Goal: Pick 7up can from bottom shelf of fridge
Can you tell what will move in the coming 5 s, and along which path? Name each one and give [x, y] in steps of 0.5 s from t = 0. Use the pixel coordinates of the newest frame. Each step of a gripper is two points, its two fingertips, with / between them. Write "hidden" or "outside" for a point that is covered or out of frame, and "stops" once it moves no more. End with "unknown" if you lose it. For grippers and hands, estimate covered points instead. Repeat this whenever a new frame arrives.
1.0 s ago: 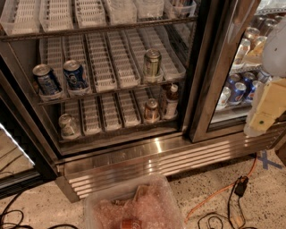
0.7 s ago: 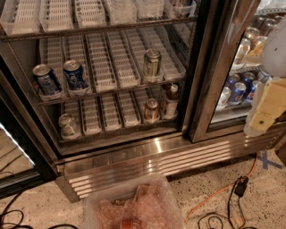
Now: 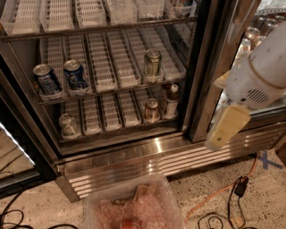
robot gripper: [210, 147]/[214, 84] [173, 165]/[186, 108] [137, 183]/[157, 131] [132, 174]/[156, 123] [127, 168]/[151, 120] [115, 156]/[138, 115] [102, 152]/[126, 115] [99, 151]/[123, 115] [92, 146]/[116, 112] [83, 146]/[107, 114] [75, 146]/[98, 115]

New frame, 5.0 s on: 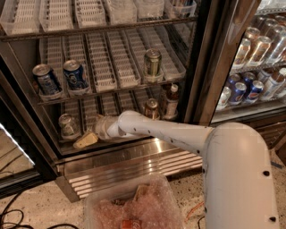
robot gripper: [75, 146]/[98, 115] [70, 146]/[93, 114] [66, 146]/[87, 113] [62, 144]/[82, 111] [59, 142]/[79, 109] [57, 140]/[73, 112] [56, 137]/[70, 113] [57, 134]/[69, 114] [57, 131]/[67, 114] [56, 130]/[67, 113] [59, 134]/[70, 115]

